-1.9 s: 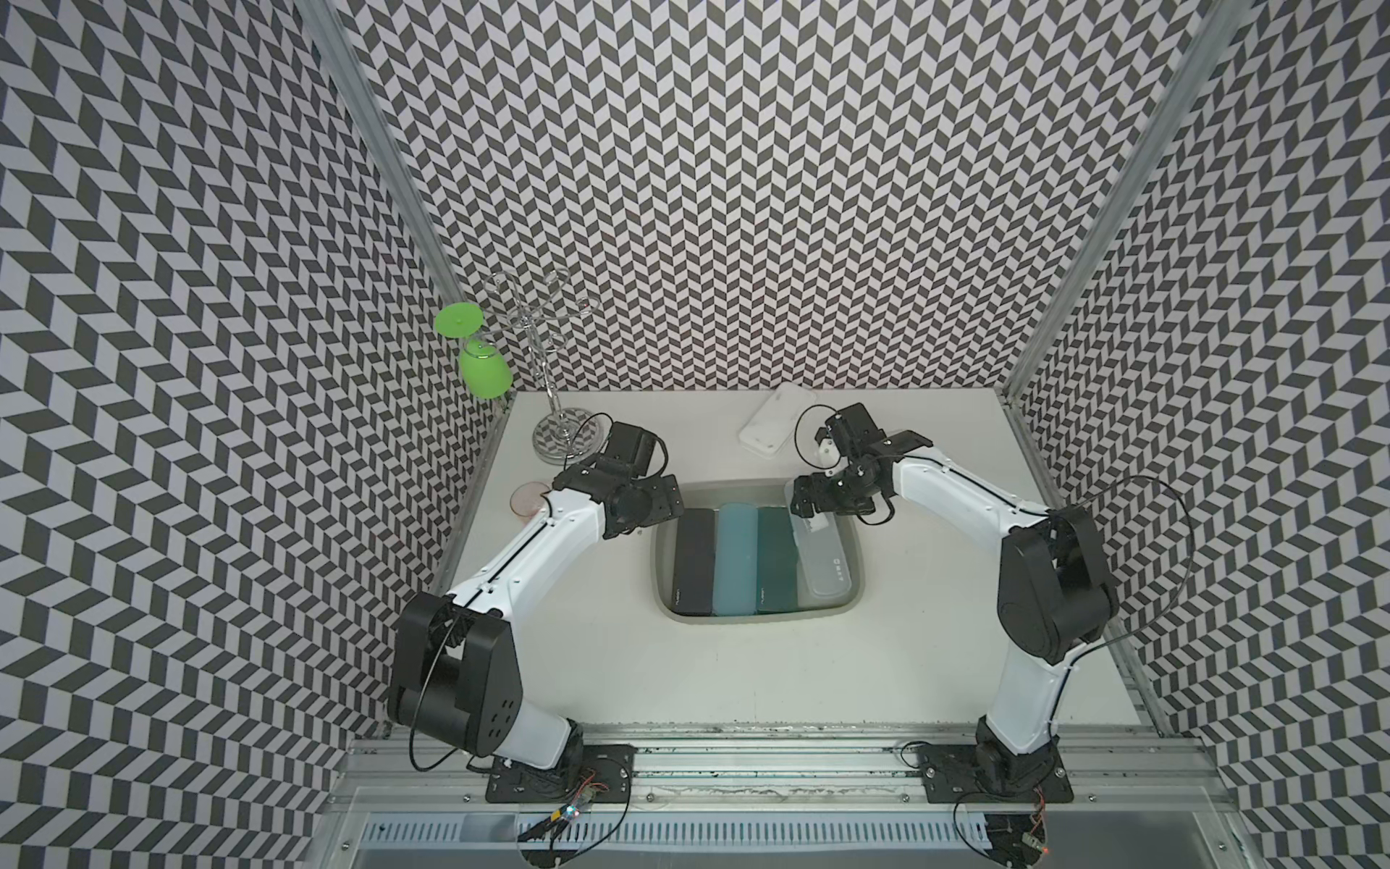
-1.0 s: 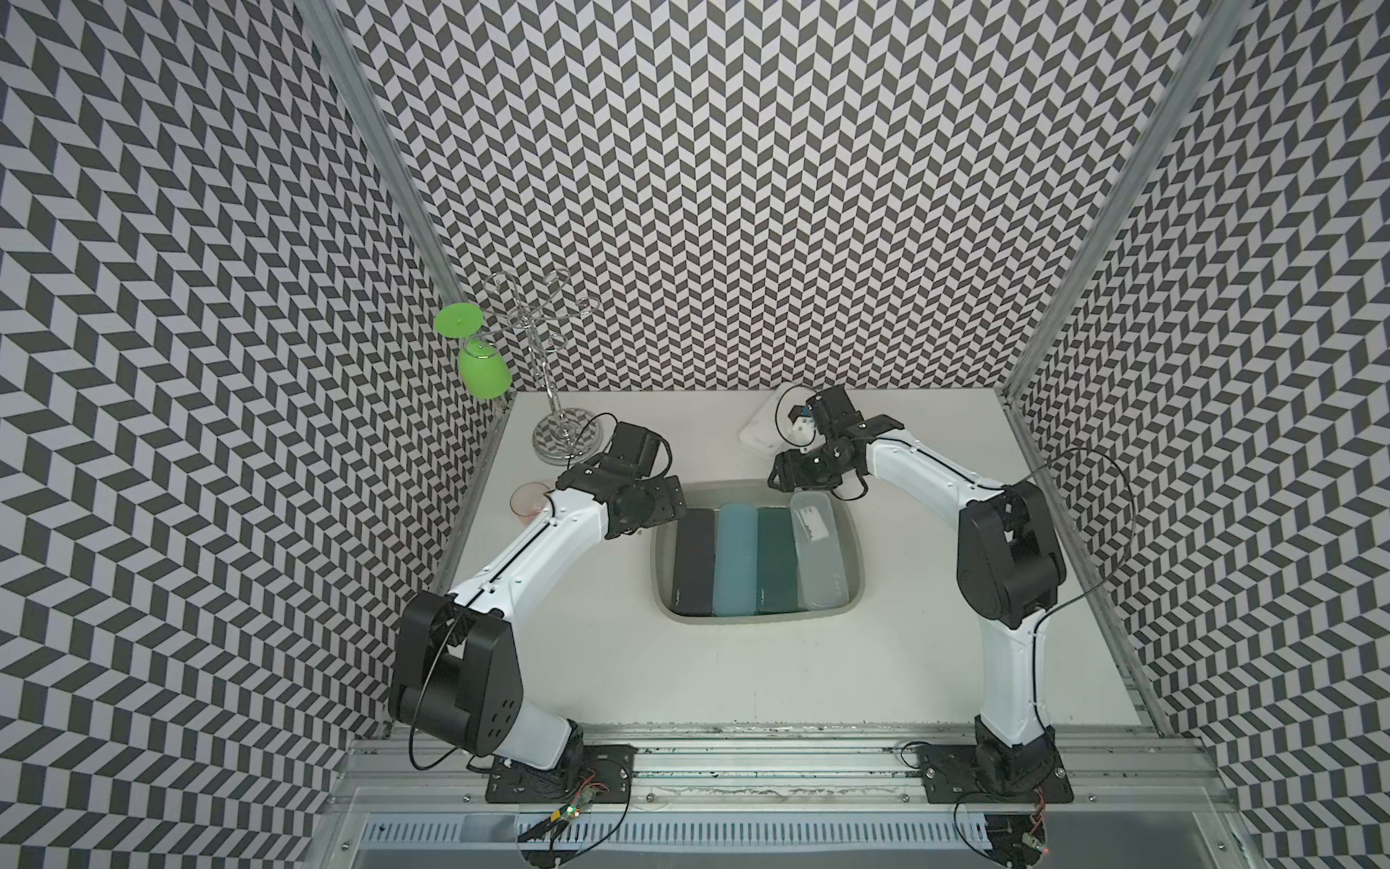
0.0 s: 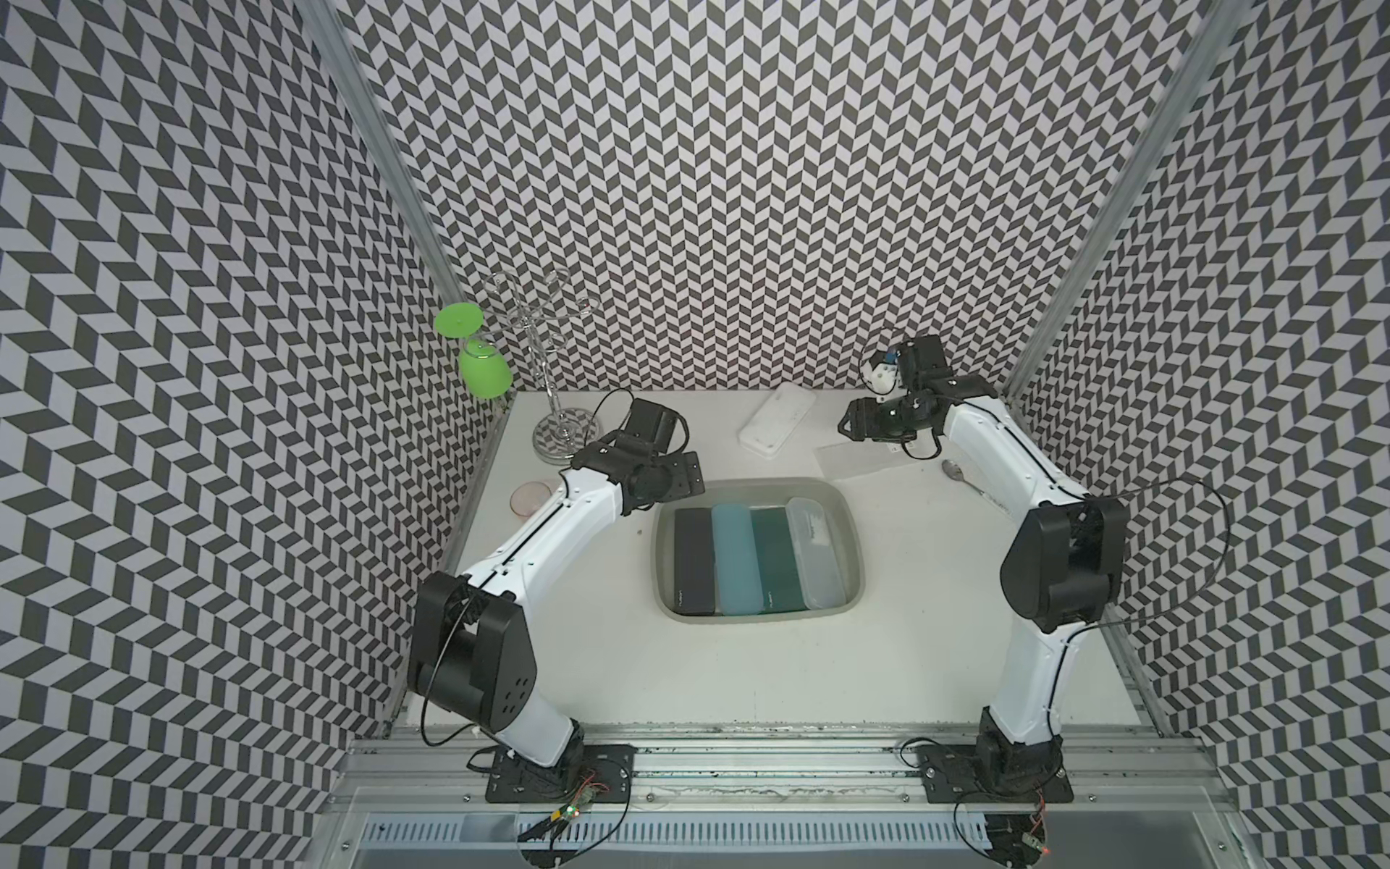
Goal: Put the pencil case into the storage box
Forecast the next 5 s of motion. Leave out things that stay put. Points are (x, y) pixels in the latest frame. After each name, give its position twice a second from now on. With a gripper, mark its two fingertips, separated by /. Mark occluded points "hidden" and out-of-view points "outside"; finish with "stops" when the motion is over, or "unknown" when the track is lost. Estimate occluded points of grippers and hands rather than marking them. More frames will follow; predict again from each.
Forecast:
robot's right gripper: (837, 429)/(864, 430) (782, 520)/(797, 519) (784, 548)/(798, 547) (782, 546)/(794, 545) (793, 500)/(808, 499) (792, 526)/(806, 525) (799, 544)/(813, 542) (780, 498)/(796, 494) (777, 558)/(790, 555) (772, 520)/(787, 516) (819, 434)/(857, 435)

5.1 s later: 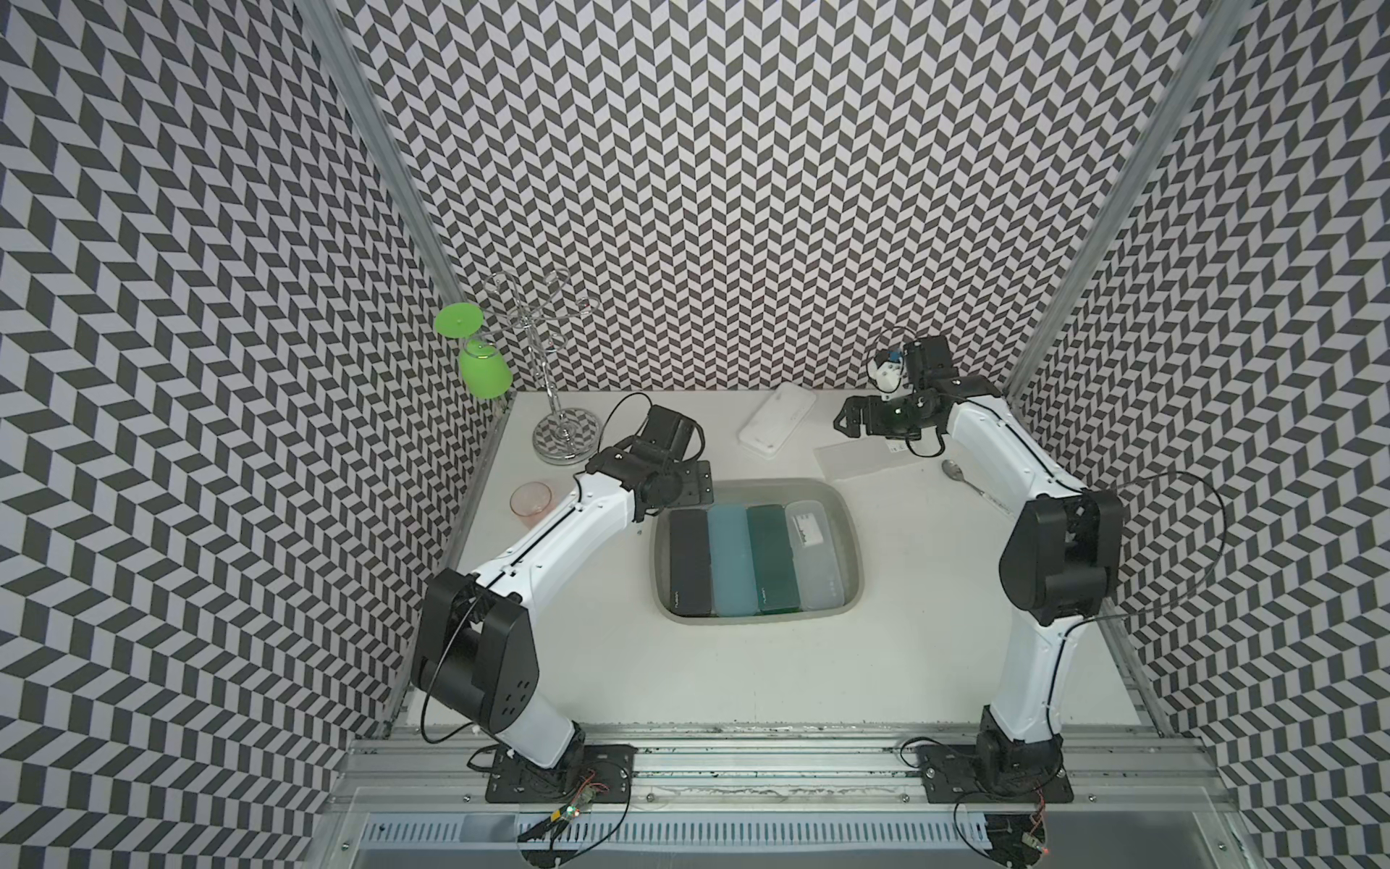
translucent pencil case with label: (869, 452) (869, 452) (869, 453) (875, 476) (880, 500) (877, 506) (877, 505) (867, 506) (811, 528) (812, 547) (812, 547)
robot's left gripper: (651, 490)/(703, 484) (644, 463)/(698, 459) (636, 461)/(690, 457) (639, 463)/(692, 460) (641, 464)/(694, 461) (641, 469)/(694, 467) (635, 484)/(688, 483) (632, 483)/(684, 481) (627, 492)/(679, 490) (627, 497)/(679, 495) (632, 473)/(684, 470)
robot's right gripper: (833, 425)/(876, 427) (848, 409)/(889, 417) (815, 410)/(849, 420) (813, 442)/(849, 445) (850, 491)/(891, 496) (849, 513)/(894, 507) (854, 508)/(886, 504) (851, 481)/(886, 480) (783, 532)/(818, 530) (786, 537)/(833, 535) (795, 461)/(848, 458)

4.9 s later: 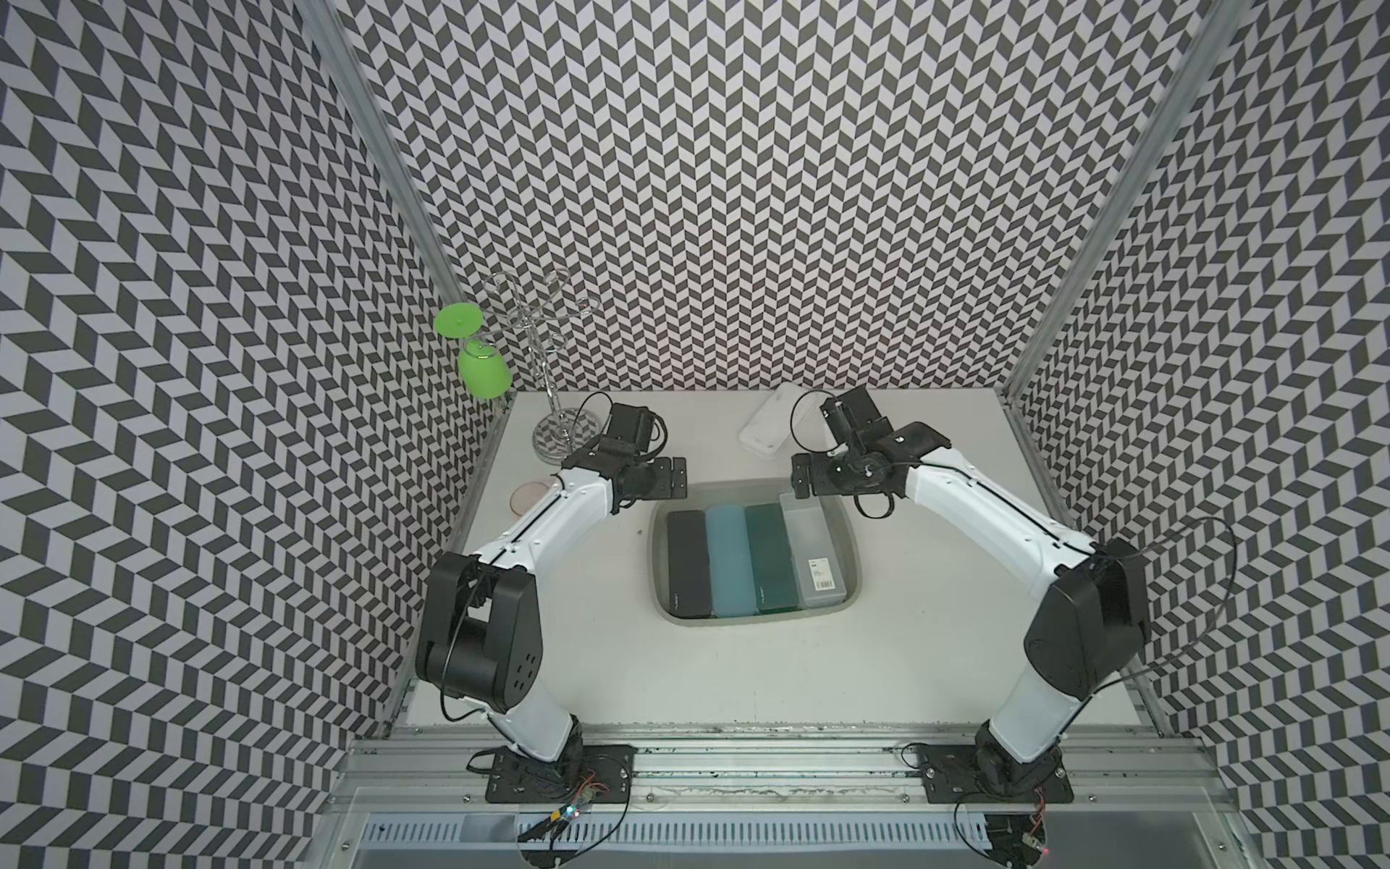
white pencil case: (775, 417) (775, 417) (775, 417) (778, 426) (819, 408) (825, 413) (826, 414) (827, 429) (848, 470) (882, 525) (892, 540)
robot's left gripper: (631, 482)/(682, 479) (633, 458)/(685, 454) (633, 459)/(685, 453) (629, 458)/(680, 452) (635, 464)/(684, 457) (641, 461)/(690, 455) (643, 460)/(692, 455) (647, 466)/(695, 461) (653, 457)/(700, 451) stops
robot's right gripper: (795, 480)/(849, 477) (769, 415)/(810, 416) (728, 381)/(758, 385) (719, 387)/(746, 400) (774, 403)/(813, 413) (816, 382)/(861, 374) (828, 397)/(869, 388) (820, 411)/(858, 403) (846, 460)/(884, 451) (887, 535)/(938, 528) (863, 540)/(911, 532)

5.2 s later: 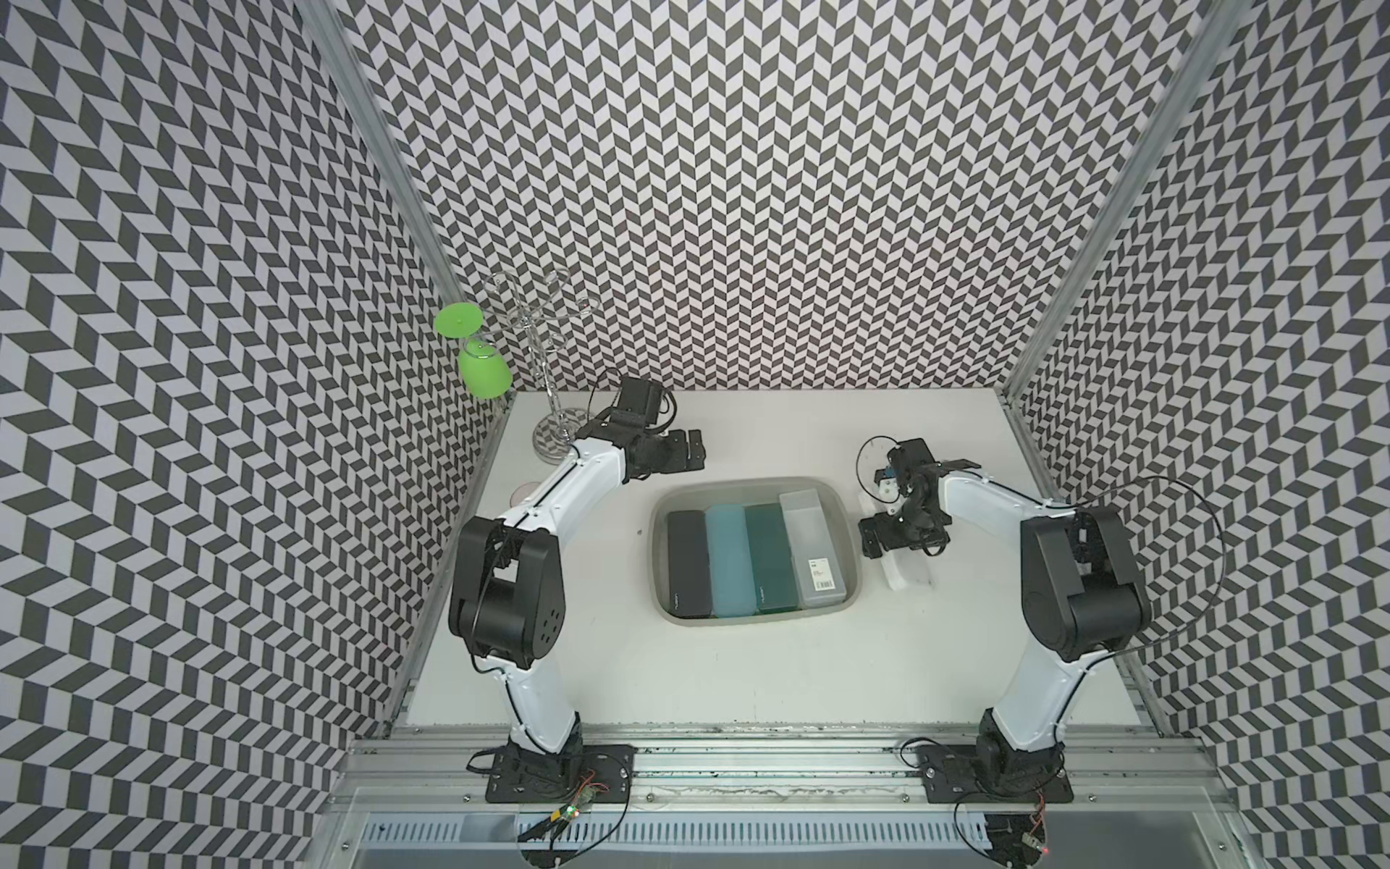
white pencil case: (893, 539) (895, 544) (867, 496) (817, 506) (762, 532) (764, 534) (768, 542) (762, 540) stops
robot's left gripper: (658, 461)/(706, 454) (659, 465)/(706, 459) (659, 465)/(706, 458) (647, 465)/(695, 458) (636, 471)/(683, 463) (664, 476)/(708, 465) (715, 510)/(741, 497) (732, 509)/(749, 498) (738, 505)/(749, 498) (741, 510)/(752, 503) (725, 518)/(754, 504)
robot's right gripper: (864, 553)/(913, 544) (866, 557)/(912, 550) (852, 498)/(902, 494) (753, 521)/(800, 519) (734, 537)/(784, 535) (735, 543)/(784, 540) (736, 545)/(783, 540) (728, 541)/(774, 537) (733, 540)/(779, 537) (745, 535)/(791, 532) (767, 516)/(813, 515)

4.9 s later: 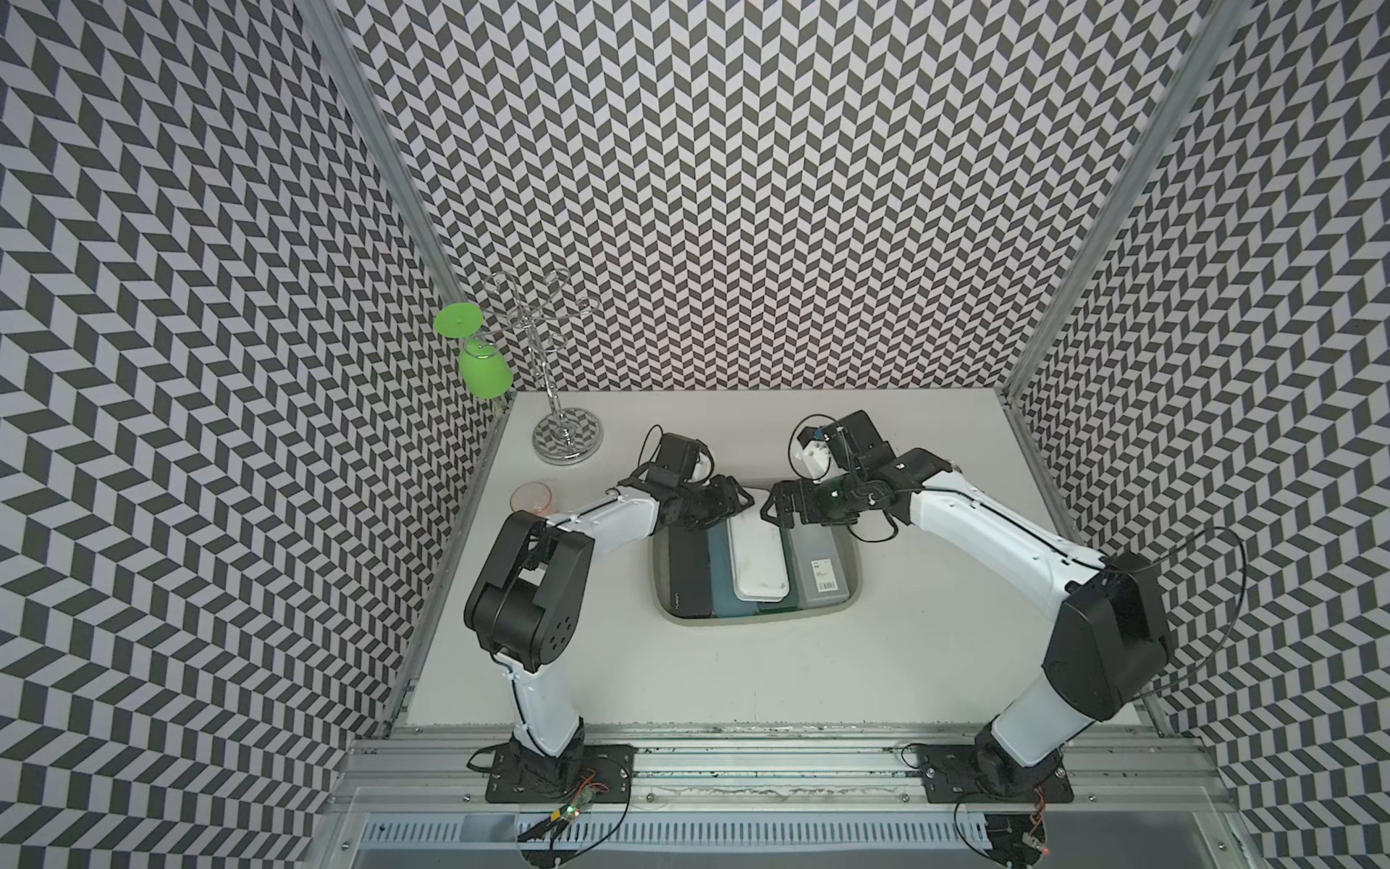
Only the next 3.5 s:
robot's left gripper: (732, 513)/(754, 501) (721, 506)/(754, 492) (680, 496)/(714, 480) (636, 528)/(671, 515) (570, 473)/(617, 463) (563, 506)/(614, 503) stops
robot's right gripper: (763, 514)/(808, 513) (773, 514)/(818, 512) (775, 517)/(809, 514) (833, 528)/(872, 529) (882, 487)/(932, 490) (906, 496)/(957, 500) (914, 502)/(969, 505) (916, 494)/(971, 496)

